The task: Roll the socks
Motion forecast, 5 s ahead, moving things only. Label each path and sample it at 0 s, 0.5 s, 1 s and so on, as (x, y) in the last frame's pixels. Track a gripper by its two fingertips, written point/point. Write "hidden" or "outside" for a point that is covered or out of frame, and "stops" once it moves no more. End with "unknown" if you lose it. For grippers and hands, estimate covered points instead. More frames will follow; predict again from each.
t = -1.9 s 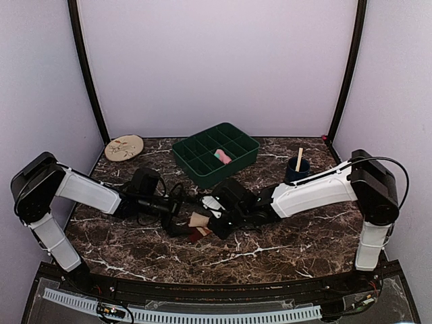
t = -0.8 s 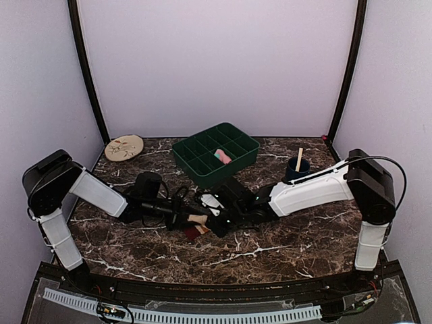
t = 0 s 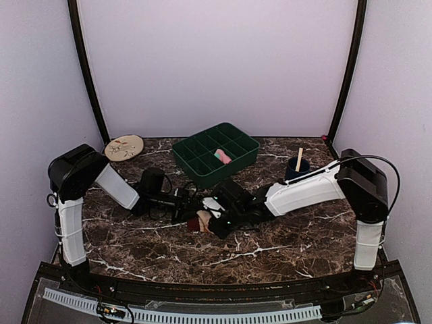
beige and maroon socks: (201, 222) (202, 220) (204, 217) (204, 217) (205, 215) (207, 215) (214, 215) (213, 215) (209, 213) (207, 213) (203, 212)
robot's left gripper: (203, 213)/(204, 209) (199, 220)/(202, 198) (197, 221)/(199, 197) (193, 231)/(203, 208) (186, 229)/(199, 209) (185, 225)/(196, 201) (181, 215)/(184, 192) (184, 161)/(201, 147) (167, 182)/(185, 181) (184, 205)/(204, 194) (194, 213)/(209, 200)
robot's right gripper: (210, 229)/(211, 228) (214, 223)/(215, 222) (213, 219)/(215, 218) (218, 217)/(219, 216) (218, 218)/(220, 217) (223, 218)/(225, 217) (229, 219)/(231, 218) (229, 219)/(231, 217) (223, 213)/(225, 212) (221, 215)/(223, 213) (215, 212)/(216, 211)

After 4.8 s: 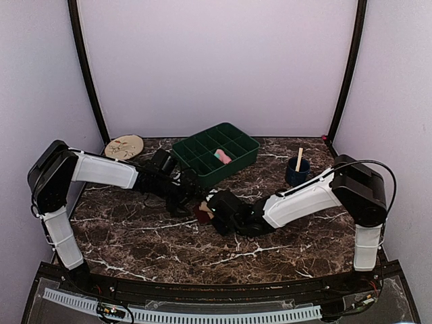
beige and maroon socks: (205, 213) (199, 210) (200, 210) (201, 206) (202, 201) (200, 200) (199, 200) (198, 200) (199, 203) (202, 229) (203, 232)
robot's left gripper: (192, 214)/(209, 199) (199, 210)/(207, 201) (203, 204)/(205, 203) (204, 199)/(205, 198) (204, 198)/(205, 197) (201, 199)/(202, 198) (200, 199)/(200, 198) (197, 201)/(200, 196) (184, 191)/(190, 182) (185, 204)/(193, 196) (194, 227)/(202, 220)
robot's right gripper: (218, 214)/(219, 212) (209, 211)/(211, 210) (208, 213)/(210, 212) (212, 221)/(220, 218) (213, 212)/(222, 210) (208, 200)/(216, 201) (205, 203)/(211, 204) (205, 203)/(206, 204) (209, 206)/(210, 206) (214, 228)/(215, 228) (216, 232)/(217, 232)

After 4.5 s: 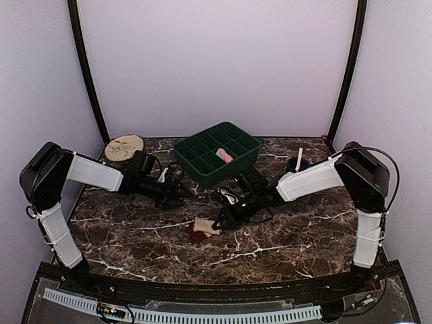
robot's left gripper: (185, 204)/(193, 196) (194, 227)/(202, 220) (191, 227)/(201, 219) (189, 227)/(201, 219) (192, 233)/(203, 224) (197, 231)/(204, 225) (201, 228)/(202, 227) (198, 223)/(199, 222) stops
robot's right gripper: (214, 228)/(215, 228) (216, 232)/(217, 232) (216, 231)/(217, 231) (216, 230)/(217, 230) (215, 230)/(216, 230) (214, 229)/(215, 229) (214, 230)/(217, 230) (222, 222)/(229, 220) (203, 224)/(203, 224) (195, 233)/(195, 232) (196, 232)/(196, 232)

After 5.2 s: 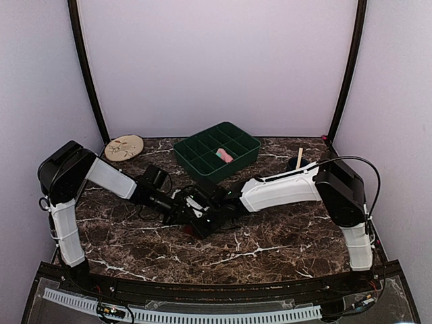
robot's right gripper: (196, 232)/(197, 232) (198, 233)/(198, 233) (201, 232)/(201, 232) (201, 232)/(201, 232) (201, 233)/(203, 231) (203, 235)/(209, 231) (208, 209)/(217, 206) (204, 210)/(215, 210) (204, 213)/(215, 214) (202, 213)/(213, 215) (204, 216)/(209, 218)

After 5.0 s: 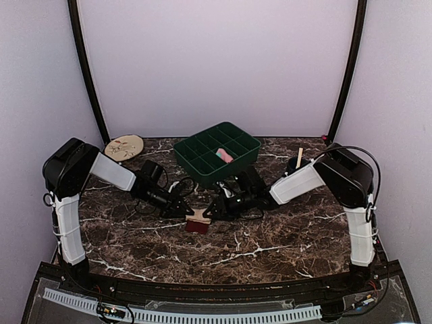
beige and maroon socks: (198, 221) (199, 222) (200, 223) (200, 226) (198, 232) (199, 233) (199, 234) (200, 235) (199, 237) (202, 238) (204, 238)
robot's left gripper: (192, 215)/(192, 214) (192, 216)/(193, 214) (186, 215)/(192, 208) (182, 217)/(189, 208) (184, 215)/(191, 203) (188, 234)/(198, 220) (191, 232)/(201, 218) (192, 237)/(203, 222) (194, 240)/(200, 232) (200, 235)/(202, 232) (199, 234)/(201, 232)
robot's right gripper: (204, 217)/(209, 218) (208, 219)/(209, 220) (213, 220)/(214, 220) (207, 224)/(208, 223) (208, 229)/(209, 227) (207, 231)/(209, 230) (209, 233)/(210, 232) (208, 234)/(210, 233) (207, 237)/(208, 235) (209, 239)/(210, 238) (209, 244)/(218, 233)

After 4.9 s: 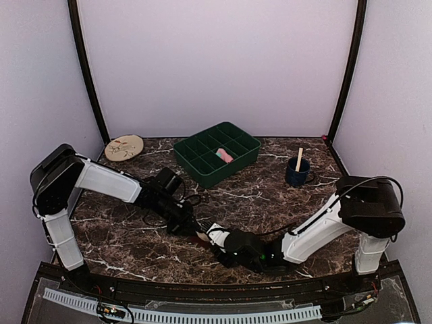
beige and maroon socks: (203, 238) (206, 235) (209, 233) (210, 232) (210, 232) (210, 233) (210, 233) (207, 236) (205, 237) (204, 237) (199, 238)
robot's left gripper: (199, 234)/(201, 232) (200, 234)/(202, 232) (203, 235)/(204, 234) (206, 235)/(208, 234) (205, 236)/(207, 235) (206, 236)/(207, 235) (204, 236)/(206, 235) (196, 241)/(202, 237) (181, 245)/(192, 237) (184, 243)/(194, 232) (181, 245)/(190, 231)
robot's right gripper: (208, 243)/(217, 234) (210, 236)/(221, 226) (211, 226)/(222, 221) (209, 232)/(220, 230) (208, 233)/(218, 232) (208, 234)/(214, 235) (210, 234)/(212, 235) (207, 237)/(209, 237) (206, 237)/(208, 237) (204, 238)/(206, 237) (202, 239)/(204, 238)

